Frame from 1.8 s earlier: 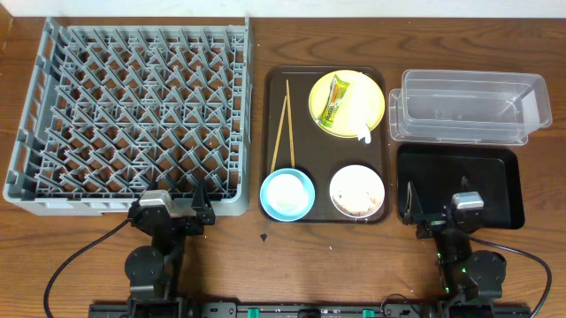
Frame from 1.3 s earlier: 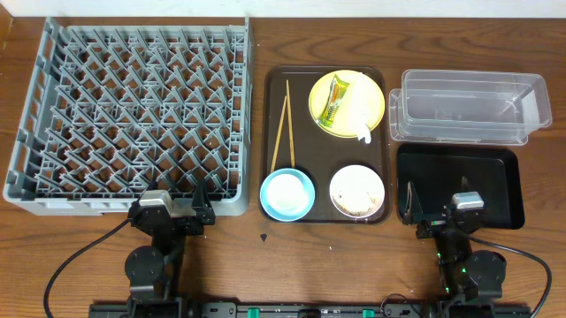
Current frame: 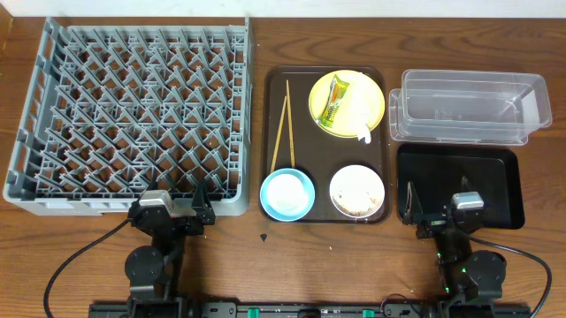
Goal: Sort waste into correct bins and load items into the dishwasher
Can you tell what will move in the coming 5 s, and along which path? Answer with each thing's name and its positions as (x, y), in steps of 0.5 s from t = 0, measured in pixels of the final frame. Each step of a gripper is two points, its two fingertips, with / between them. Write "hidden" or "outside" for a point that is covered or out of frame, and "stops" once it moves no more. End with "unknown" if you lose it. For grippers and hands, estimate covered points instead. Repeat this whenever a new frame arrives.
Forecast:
crumpled white napkin: (361, 108) (361, 108) (361, 108) (361, 108) (361, 108) (361, 107) (419, 100) (453, 106) (447, 119) stops
green and orange snack wrapper: (333, 101) (333, 101) (333, 101) (333, 101) (333, 101) (333, 101) (333, 101) (333, 101) (334, 101) (335, 104) (389, 94)
left gripper: (152, 181)/(201, 181) (163, 177)/(211, 180) (177, 154)/(214, 167) (212, 140)/(220, 172) (221, 140)/(223, 176) stops
right gripper: (410, 182)/(464, 177) (400, 188)/(450, 176) (395, 171)/(441, 157) (369, 127)/(373, 108) (353, 119)/(365, 111) (354, 119)/(367, 117) (413, 105)/(419, 102) (419, 90)/(420, 80) (371, 86)/(370, 70) (337, 109)/(348, 104) (381, 99)/(389, 94)

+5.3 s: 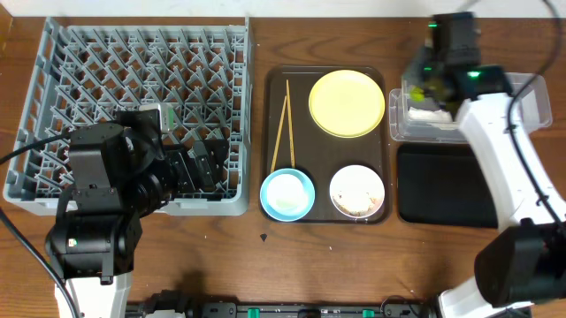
green and orange snack wrapper: (424, 87) (437, 97) (433, 99) hidden hidden hidden hidden (434, 100) (434, 100) hidden hidden
white cup: (286, 192) (286, 192) (286, 192) (288, 173) (291, 137) (288, 118) (272, 131) (259, 141) (253, 138) (203, 154) hidden
left gripper: (222, 141)/(223, 177) (222, 142)/(223, 177) (219, 146)/(220, 180) (221, 145)/(225, 173) (228, 137)/(237, 155) (235, 132)/(247, 144) (241, 134)/(254, 151) (246, 136)/(259, 155) (244, 135)/(252, 151) (210, 134)/(202, 166) (167, 145)/(178, 173)
right gripper: (416, 89)/(418, 82) (423, 96)/(422, 78) (353, 134)/(359, 124) (303, 153)/(312, 151) (306, 127)/(314, 120) (305, 112)/(310, 101) (293, 120)/(295, 107) (283, 127)/(283, 111) (292, 135)/(288, 109) (301, 132)/(303, 125) (299, 137)/(302, 131)

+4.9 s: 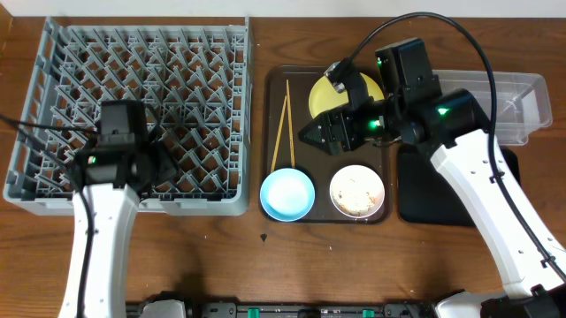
white bowl: (356, 191) (356, 191) (356, 191) (358, 190) (359, 189) (361, 188) (360, 183) (359, 179) stops
rice and food scraps: (356, 194) (356, 194) (356, 194) (358, 193) (359, 193) (361, 192) (360, 187) (359, 182) stops
left gripper: (164, 146)/(176, 174) (180, 140)/(189, 170) (215, 153)/(218, 187) (216, 153)/(219, 187) (217, 153)/(220, 187) stops
right gripper: (299, 137)/(302, 131) (300, 138)/(302, 132) (326, 185)/(341, 183) (329, 187)/(342, 184) (331, 189)/(343, 186) (333, 191)/(344, 187) (332, 186)/(343, 183) (331, 182)/(341, 178) stops

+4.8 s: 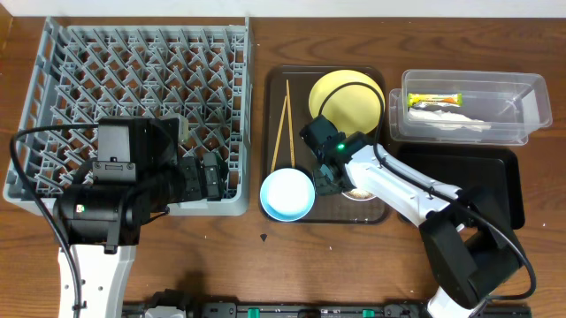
white bowl: (360, 174) (362, 178) (399, 170) (427, 165) (435, 161) (438, 164) (437, 167) (435, 172) (433, 172) (405, 166) (379, 179)
rice and food scraps: (360, 178) (362, 181) (400, 174) (434, 179) (443, 187) (444, 192) (444, 193) (444, 193) (444, 193) (444, 193) (449, 187)
right gripper: (333, 181)/(342, 178) (334, 183)/(344, 179) (377, 159)/(386, 159) (418, 152)/(426, 158) (433, 152)/(441, 159) (438, 155)/(445, 162) (438, 157)/(445, 164) (436, 161)/(443, 167) (432, 161)/(440, 167) (389, 170)/(398, 169) (355, 188)/(365, 184)

